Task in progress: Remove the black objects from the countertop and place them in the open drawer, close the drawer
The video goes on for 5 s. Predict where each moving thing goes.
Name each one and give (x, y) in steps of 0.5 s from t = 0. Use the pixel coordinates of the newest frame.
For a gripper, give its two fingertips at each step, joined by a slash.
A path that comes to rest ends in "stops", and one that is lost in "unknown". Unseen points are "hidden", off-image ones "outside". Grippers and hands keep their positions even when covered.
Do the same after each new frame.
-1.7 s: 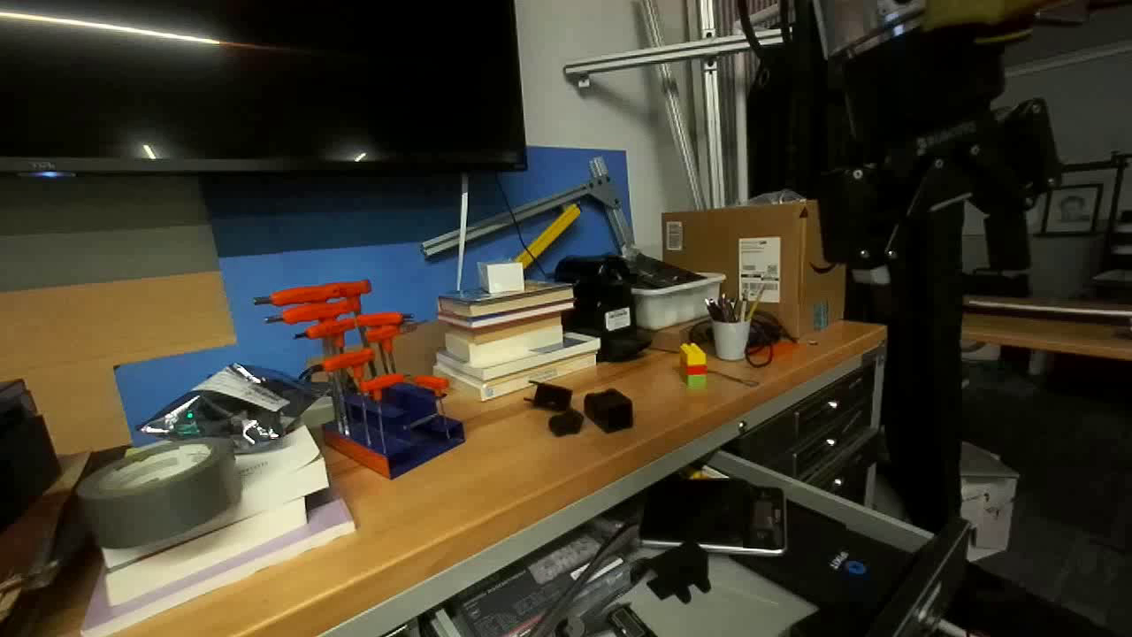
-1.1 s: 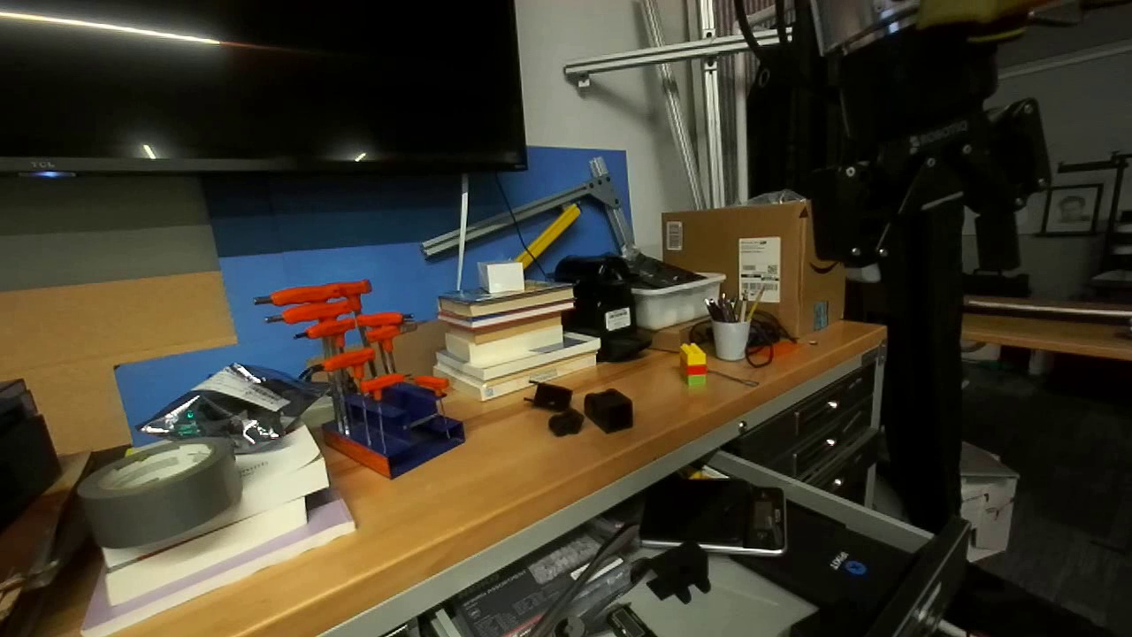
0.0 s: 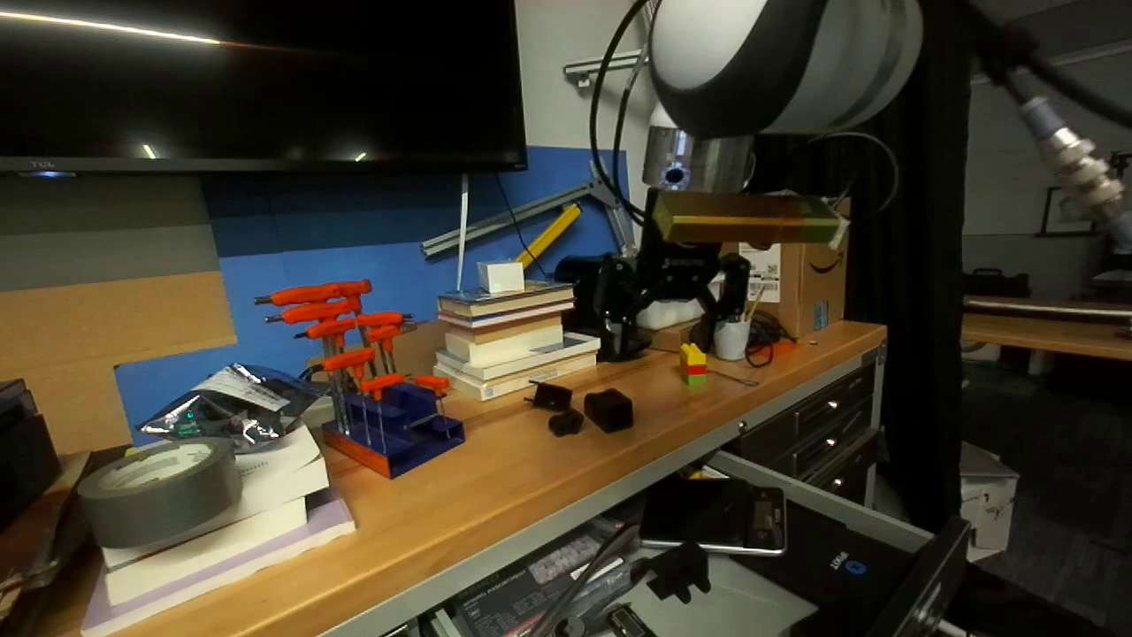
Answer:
black box-shaped part: (608, 410) (608, 410) (608, 410) (614, 410) (621, 409) (647, 417) (697, 464) (727, 536) hidden hidden hidden
gripper: (699, 348)/(624, 353) (659, 370)/(596, 376) (651, 391)/(594, 400) (651, 403)/(598, 413) (637, 414)/(608, 420) (663, 421)/(633, 428) (717, 469)/(680, 477) (748, 548)/(704, 545) (744, 595)/(699, 586) (759, 623)/(714, 612) outside/(700, 619)

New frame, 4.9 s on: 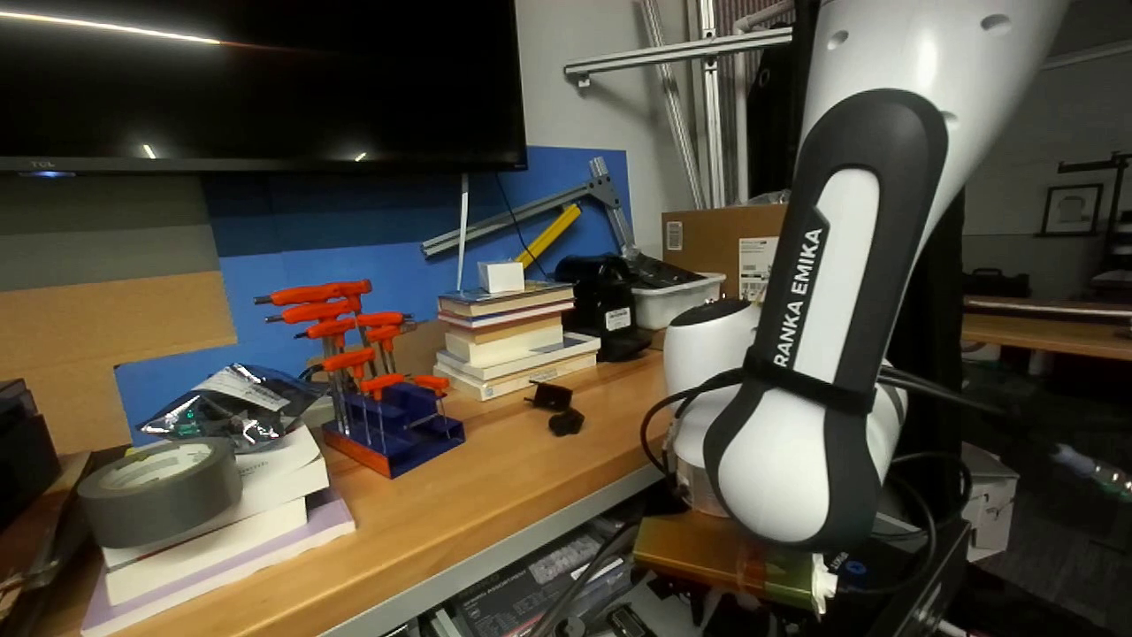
small black clamp: (564, 423) (564, 423) (564, 423) (564, 423) (564, 423) (564, 423) (564, 423) (570, 422) (577, 421) (607, 434) (648, 493)
gripper: outside/(703, 622) (756, 577)/(674, 558) (694, 444)/(615, 439) (626, 405)/(551, 410) (627, 397)/(567, 408) (611, 413)/(557, 425) (598, 417)/(546, 428) (595, 427)/(553, 436) (589, 430)/(567, 435) (622, 443)/(598, 449) (680, 493)/(651, 498)

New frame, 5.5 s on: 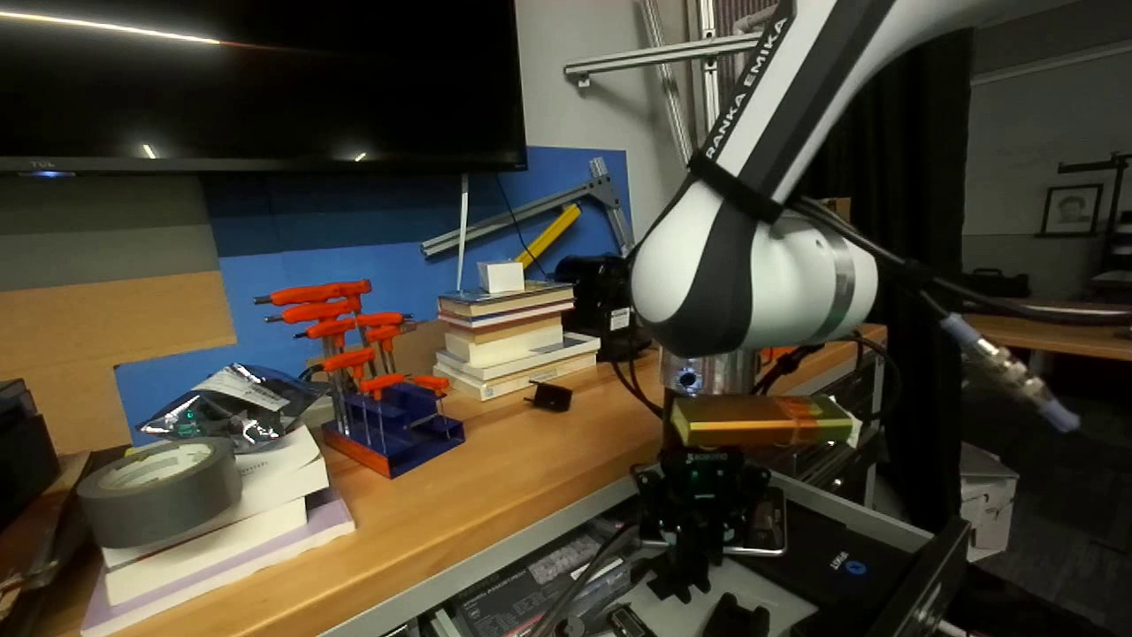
small black clamp: (692, 564) (683, 603) (676, 603) (674, 600) (667, 616) stops
gripper: (713, 560)/(680, 563) (709, 615)/(674, 619) (694, 611)/(660, 615) (693, 610)/(661, 613) (704, 613)/(640, 620) (693, 539)/(616, 543) (649, 407)/(576, 413) (603, 378)/(539, 390) (558, 394)/(504, 410) (547, 378)/(499, 394) (553, 367)/(508, 384)

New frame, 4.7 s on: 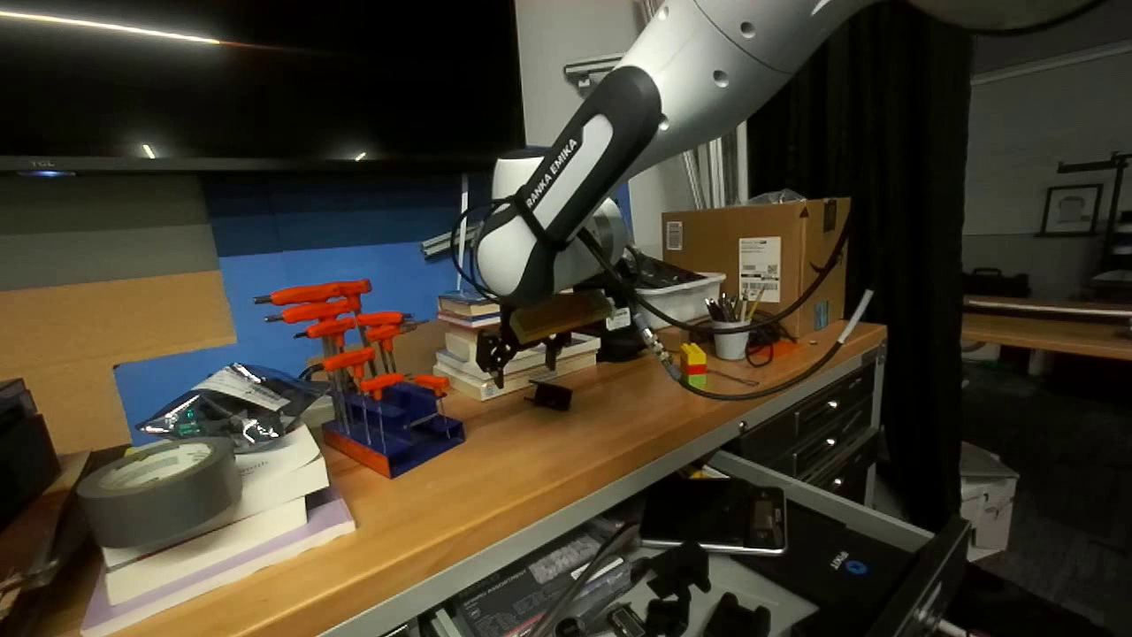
flat black bracket: (550, 396) (550, 396) (550, 396) (548, 398) (547, 398) (547, 400) (550, 408) (571, 417) (611, 441) (658, 491) (686, 520)
gripper: (550, 369)/(503, 386) (556, 370)/(511, 388) (569, 378)/(526, 397) (578, 385)/(535, 406) (578, 389)/(537, 408) (560, 399)/(536, 410) (558, 419)/(552, 422) (579, 426)/(569, 431) (621, 429)/(610, 432) (673, 468)/(659, 472) (712, 558)/(696, 563)

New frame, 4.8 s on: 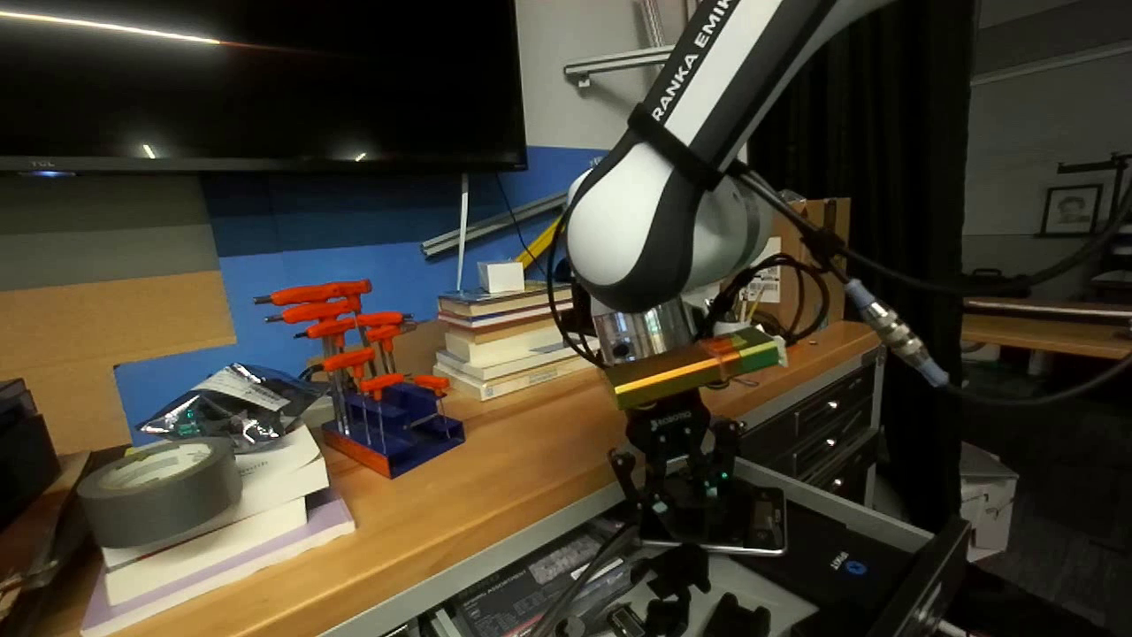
black box-shaped part: (736, 623) hidden hidden hidden hidden (736, 623) (736, 623) (736, 623) (732, 621) (726, 618) (714, 611)
gripper: (704, 520)/(689, 525) (723, 620)/(707, 626) outside outside outside (738, 620)/(647, 630) (801, 580)/(703, 574) outside/(788, 618) outside outside outside

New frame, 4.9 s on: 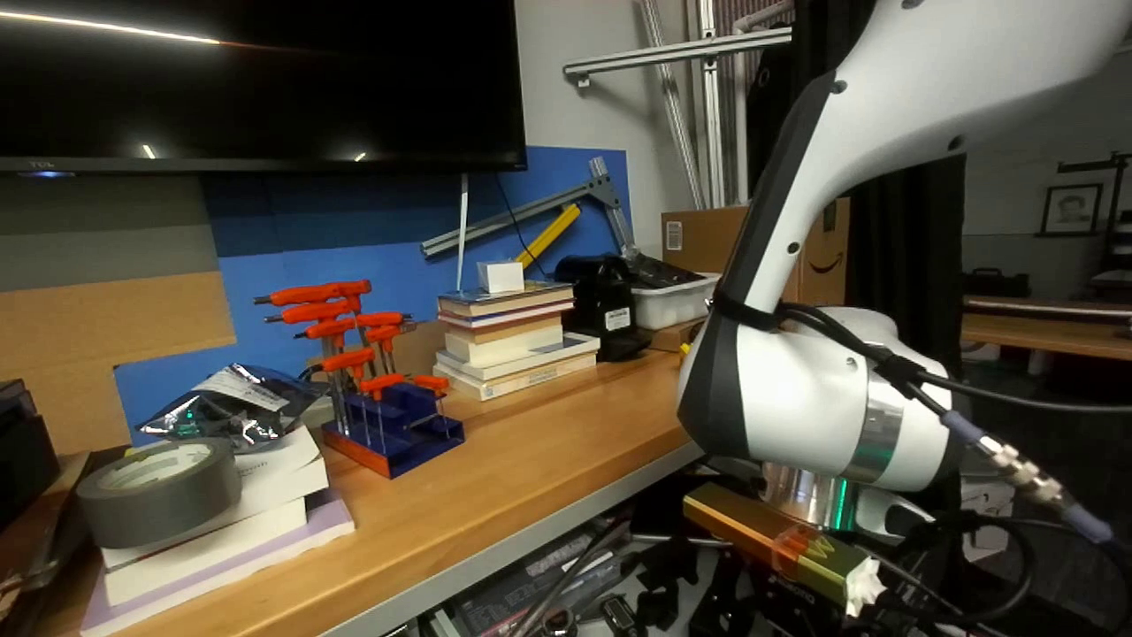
black box-shaped part: (722, 616) (691, 598) (661, 580) (637, 566) (640, 567) (642, 568) (642, 568) (642, 568) (642, 568) (640, 567) (633, 564)
small black clamp: (656, 607) (632, 587) (607, 568) (588, 552) stops
grey metal drawer with black front: (695, 573) (670, 570) (645, 567) (625, 565) (627, 566) (628, 566) (628, 566) (628, 566) (628, 566) (625, 565) (614, 562)
gripper: outside outside outside/(589, 611) (665, 620)/(595, 571) (771, 612)/(692, 570) (777, 562)/(701, 526) (815, 553)/(737, 516) (928, 592)/(835, 558) outside outside outside

